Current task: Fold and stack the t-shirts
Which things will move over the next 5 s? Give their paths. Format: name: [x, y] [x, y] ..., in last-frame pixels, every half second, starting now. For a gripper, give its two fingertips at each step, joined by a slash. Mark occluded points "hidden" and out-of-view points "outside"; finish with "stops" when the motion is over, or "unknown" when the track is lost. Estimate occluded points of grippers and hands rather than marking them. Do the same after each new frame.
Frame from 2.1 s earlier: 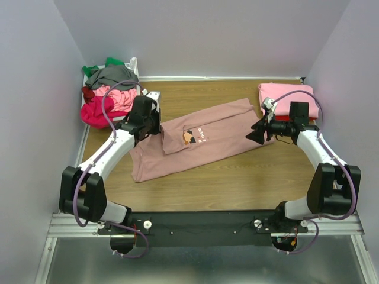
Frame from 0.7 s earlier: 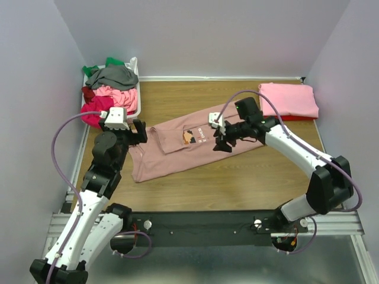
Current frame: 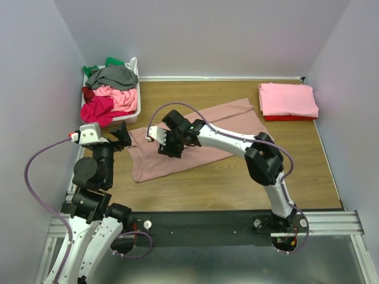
dusty pink printed t-shirt: [200, 140] [200, 140] [200, 140] [200, 139] [200, 139] [200, 139] [200, 139] [201, 139] [207, 146] [213, 153] [213, 153]
robot's left gripper: [100, 125]/[124, 121] [98, 126]/[122, 121] [98, 126]/[122, 121] [99, 126]/[122, 120] [104, 124]/[127, 120] [114, 122]/[137, 120] [115, 122]/[137, 120] [116, 122]/[138, 120] [117, 121]/[139, 121] [149, 131]/[163, 132] [164, 160]/[174, 153]
robot's right gripper: [170, 157]/[171, 144] [165, 157]/[166, 147] [170, 144]/[170, 143] [184, 127]/[192, 114] [192, 136]/[196, 119] [243, 157]/[245, 140] [251, 154]/[252, 141] [250, 149]/[251, 142] [259, 165]/[259, 164] [262, 178]/[266, 163] [236, 154]/[243, 141]

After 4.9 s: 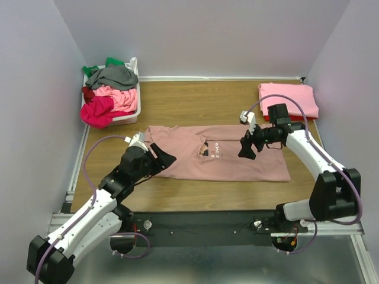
dusty pink printed t-shirt: [213, 153] [213, 153] [213, 153] [213, 153] [214, 145] [215, 140] [215, 138] [215, 138] [215, 138] [215, 138] [217, 133]
robot's left gripper: [165, 163]/[175, 157] [162, 135]/[173, 126] [160, 132]/[170, 124] [163, 129]/[164, 129] [172, 109]/[172, 109] [180, 83]/[188, 79] [136, 57]/[152, 56] [123, 125]/[140, 123] [128, 125]/[145, 126] [130, 125]/[146, 127] [133, 125]/[149, 127]
robot's right gripper: [238, 155]/[244, 141] [236, 158]/[243, 144] [237, 157]/[243, 142] [237, 157]/[244, 141] [237, 156]/[244, 141] [237, 159]/[243, 143] [211, 170]/[212, 152] [193, 129]/[202, 117] [204, 107]/[214, 104] [204, 112]/[209, 111] [213, 102]/[213, 102]

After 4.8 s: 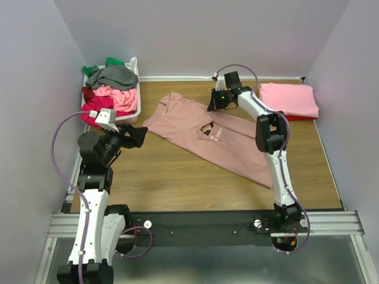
dusty pink printed t-shirt: [215, 137] [221, 126] [221, 126] [221, 126] [220, 128] [213, 137] [211, 139] [209, 142] stops
robot's left gripper: [131, 125]/[147, 127] [136, 126]/[151, 128] [136, 125]/[152, 130] [136, 125]/[153, 130] [136, 125]/[153, 130] [139, 125]/[155, 132] [143, 126]/[160, 134] [189, 155]/[198, 168] [202, 201]/[215, 215] [209, 199]/[218, 212] [218, 199]/[224, 209]
robot's right gripper: [208, 109]/[208, 109] [215, 99]/[226, 97] [229, 141]/[237, 125] [236, 171]/[242, 156] [239, 164]/[239, 164] [213, 179]/[213, 179] [210, 186]/[210, 167] [246, 164]/[254, 146] [249, 164]/[254, 145] [254, 174]/[254, 154] [255, 175]/[255, 156]

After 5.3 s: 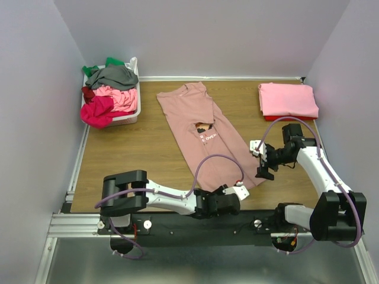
dusty pink printed t-shirt: [209, 142] [209, 142] [209, 142] [208, 140] [205, 134] [202, 127] [201, 123] [200, 122] stops
robot's left gripper: [216, 197]/[221, 204] [222, 199]/[223, 201] [221, 201]/[221, 201] [217, 201]/[217, 201] [215, 180]/[215, 180] [193, 145]/[193, 145] [186, 131]/[186, 131] [183, 131]/[183, 131] [182, 125]/[182, 125] [180, 127]/[180, 127] [160, 108]/[172, 111]
robot's right gripper: [255, 176]/[255, 157] [258, 178]/[258, 161] [262, 188]/[258, 174] [259, 178]/[259, 178] [248, 163]/[248, 163] [231, 123]/[231, 123] [223, 117]/[223, 117] [221, 116]/[221, 116] [219, 109]/[219, 109] [217, 112]/[218, 111] [215, 102]/[224, 97]

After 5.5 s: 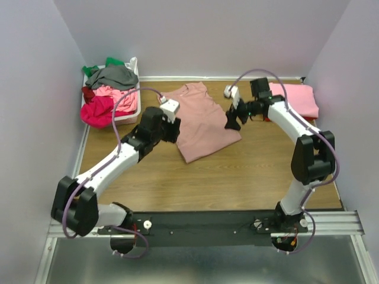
dusty pink printed t-shirt: [199, 121] [199, 121] [202, 123] [209, 131] [213, 136] [213, 136] [213, 136] [214, 135] [216, 138] [218, 145] [217, 154]
robot's left gripper: [168, 127]/[180, 132] [183, 133]/[192, 146] [183, 138]/[190, 152] [192, 143]/[196, 158] [201, 173]/[197, 186] [190, 165]/[188, 175] [188, 164]/[187, 172] [190, 165]/[190, 165] [194, 165]/[194, 165] [196, 172]/[196, 172] [198, 177]/[198, 177]
robot's right gripper: [225, 127]/[230, 115] [233, 131]/[240, 125] [234, 137]/[237, 136] [243, 166]/[245, 164] [248, 181]/[249, 162] [239, 175]/[239, 155] [239, 177]/[239, 159] [238, 165]/[238, 160] [240, 168]/[240, 168] [244, 170]/[244, 170] [247, 169]/[247, 169]

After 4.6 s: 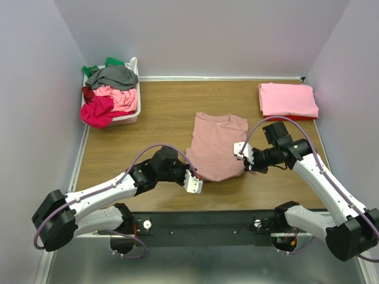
dusty pink printed t-shirt: [218, 147] [218, 154] [219, 154] [219, 151] [219, 148] [219, 144] [219, 137] [218, 131] stops
robot's left gripper: [196, 172]/[196, 172] [198, 178]/[198, 178] [196, 168]/[196, 168] [192, 147]/[192, 147] [192, 137]/[192, 137] [194, 128]/[194, 128] [194, 121]/[194, 121] [192, 96]/[199, 111] [169, 75]/[188, 83] [163, 115]/[179, 124] [162, 119]/[178, 129]
robot's right gripper: [244, 169]/[244, 169] [247, 169]/[247, 169] [243, 156]/[243, 156] [244, 139]/[244, 139] [240, 130]/[240, 130] [242, 124]/[242, 124] [241, 120]/[241, 120] [241, 115]/[248, 111] [246, 111]/[262, 107] [234, 130]/[246, 131] [231, 129]/[236, 131]

